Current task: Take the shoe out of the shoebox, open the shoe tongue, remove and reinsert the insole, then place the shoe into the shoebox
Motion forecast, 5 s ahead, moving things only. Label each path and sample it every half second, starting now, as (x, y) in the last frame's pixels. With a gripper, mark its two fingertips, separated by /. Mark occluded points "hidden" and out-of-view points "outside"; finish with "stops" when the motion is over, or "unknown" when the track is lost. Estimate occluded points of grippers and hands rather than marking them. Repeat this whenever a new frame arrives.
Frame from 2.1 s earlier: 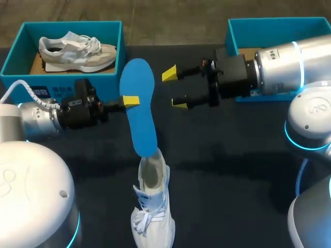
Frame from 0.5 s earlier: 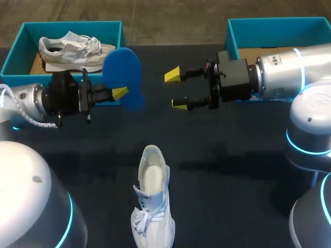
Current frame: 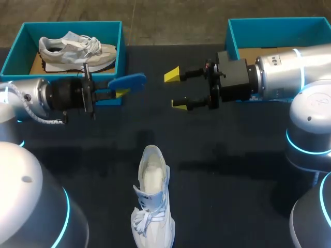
black and blue insole: (127, 83) (128, 89) (128, 91) (129, 91) (129, 91) (132, 92) (137, 92) (142, 92) stops
robot's left gripper: (129, 85)/(129, 87) (129, 86)/(129, 88) (128, 85)/(129, 87) (129, 83)/(129, 85) (129, 83)/(129, 85) (133, 86)/(134, 87) (141, 84)/(141, 86) stops
robot's right gripper: (165, 80)/(171, 102) (164, 80)/(171, 102) (165, 80)/(171, 102) (165, 80)/(172, 102) (165, 80)/(172, 102) (164, 81)/(171, 104) (160, 84)/(168, 107) (155, 89)/(161, 104) (148, 91)/(152, 102) (145, 95)/(149, 104) (138, 97)/(141, 103)

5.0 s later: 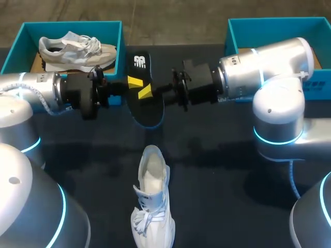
black and blue insole: (144, 92) (144, 92) (144, 92) (147, 92) (153, 92) (157, 94) (159, 97) (163, 103) (164, 106) (162, 109) (157, 114)
robot's left gripper: (142, 84)/(142, 85) (142, 84)/(142, 85) (142, 84)/(142, 85) (140, 82)/(141, 93) (122, 83)/(118, 110) (120, 83)/(113, 111) (119, 93)/(107, 122) (120, 103)/(107, 132) (117, 109)/(107, 138) (119, 115)/(111, 142) (120, 115)/(113, 142)
robot's right gripper: (138, 97)/(141, 103) (141, 97)/(143, 102) (144, 97)/(145, 99) (147, 97)/(147, 98) (155, 100)/(155, 100) (157, 101)/(157, 102) (160, 110)/(161, 110) (166, 119)/(166, 119) (166, 120)/(166, 120) (164, 126)/(164, 126) (161, 128)/(162, 128)

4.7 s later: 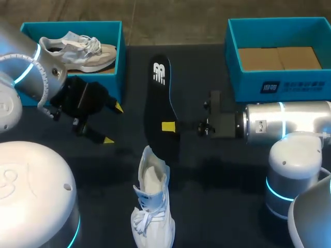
black and blue insole: (161, 110) (155, 117) (148, 122) (146, 123) (144, 122) (142, 125) (141, 127) (140, 128) (140, 130) (141, 132) (142, 135)
robot's left gripper: (120, 114)/(112, 141) (119, 120)/(112, 146) (122, 136)/(113, 161) (121, 138)/(113, 162) (121, 143)/(112, 166) (124, 147)/(114, 170) (127, 151)/(117, 174) stops
robot's right gripper: (162, 127)/(162, 127) (158, 134)/(158, 134) (149, 142)/(149, 142) (147, 142)/(147, 141) (145, 142)/(145, 141) (143, 145)/(143, 145) (142, 147)/(142, 146) (141, 148)/(141, 147) (141, 149)/(141, 149) (142, 153)/(143, 152) (141, 154)/(142, 153)

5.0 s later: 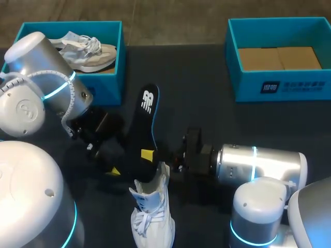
black and blue insole: (142, 135) (142, 129) (146, 125) (149, 127) (151, 129) (152, 130) (152, 131) (154, 132) (154, 134) (154, 136) (154, 138)
robot's right gripper: (141, 154)/(142, 153) (142, 147)/(142, 146) (147, 143)/(148, 142) (149, 144)/(150, 144) (150, 145)/(151, 145) (151, 146)/(152, 146) (151, 147)/(152, 147) (152, 148)/(152, 147) (153, 150)/(153, 150) (152, 151)/(153, 151) (153, 154)/(153, 154)

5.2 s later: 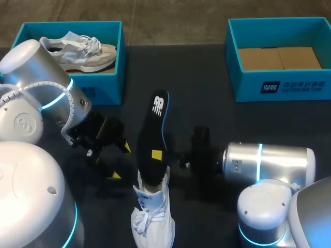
black and blue insole: (154, 139) (153, 141) (154, 143) (155, 145) (155, 148) (154, 152) (154, 156) (153, 157) (152, 157) (152, 156) (151, 154)
robot's right gripper: (153, 155)/(153, 155) (152, 156)/(153, 156) (154, 158)/(154, 157) (154, 161)/(154, 161) (154, 164)/(154, 164) (153, 169)/(153, 168) (154, 174)/(154, 174) (153, 176)/(153, 175) (152, 175)/(153, 173) (151, 174)/(153, 172) (150, 173)/(152, 170)

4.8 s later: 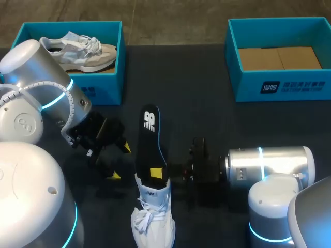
black and blue insole: (151, 154) (151, 153) (151, 153) (151, 153) (151, 153) (151, 156) (152, 161) (153, 166) (154, 171) stops
robot's right gripper: (151, 173)/(153, 171) (150, 172)/(152, 169) (147, 167)/(149, 164) (143, 162)/(146, 160) (144, 158)/(144, 157) (145, 160)/(145, 160) (147, 166)/(147, 165) (147, 175)/(147, 174) (147, 178)/(148, 177) (144, 171)/(146, 168) (146, 161)/(147, 160)

